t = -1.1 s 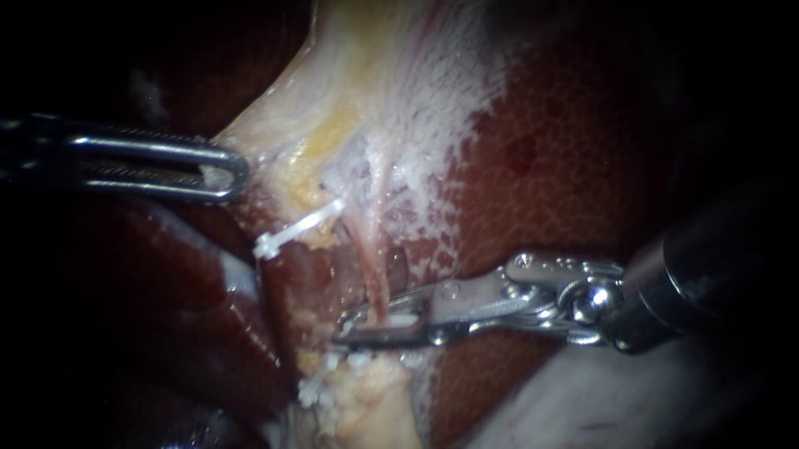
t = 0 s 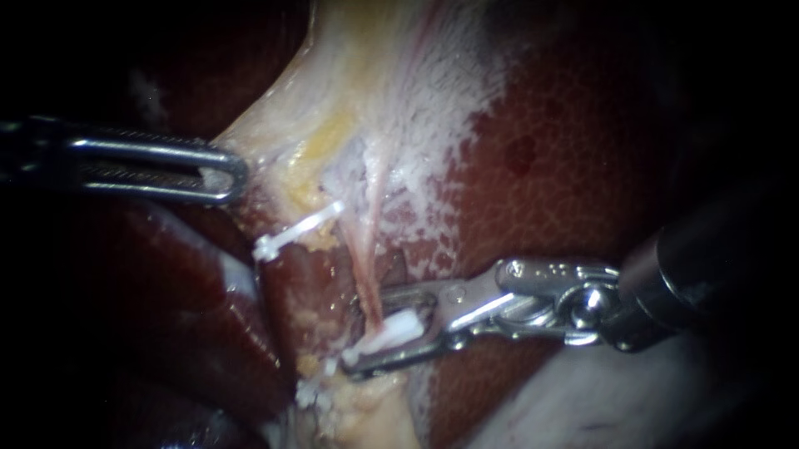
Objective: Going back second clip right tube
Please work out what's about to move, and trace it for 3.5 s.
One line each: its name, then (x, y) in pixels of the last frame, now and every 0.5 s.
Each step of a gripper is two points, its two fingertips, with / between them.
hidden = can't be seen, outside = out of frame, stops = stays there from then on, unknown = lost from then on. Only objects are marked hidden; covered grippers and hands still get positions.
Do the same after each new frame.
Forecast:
white surgical clip: (388, 335) (386, 333) (373, 327) (376, 326) (376, 327) (379, 325) (388, 324) (393, 323)
white surgical clip: (298, 229) (298, 229) (298, 229) (298, 229) (298, 229) (298, 229) (324, 236) (355, 241)
pale gallbladder with pink tube: (347, 122) (347, 122) (347, 122) (347, 122) (347, 122) (347, 122) (357, 125) (371, 129)
left gripper: (246, 180)/(241, 167) (245, 181)/(240, 168) (247, 181)/(242, 168) (245, 181)/(240, 168) (244, 181)/(239, 168) (246, 181)/(241, 168) (273, 192)/(268, 178) (306, 206)/(301, 192)
right gripper: (356, 306)/(342, 369) (353, 302)/(343, 369) (340, 298)/(325, 363) (385, 276)/(370, 352) (450, 247)/(445, 331) (474, 238)/(474, 325) (479, 237)/(480, 325) (480, 237)/(482, 326)

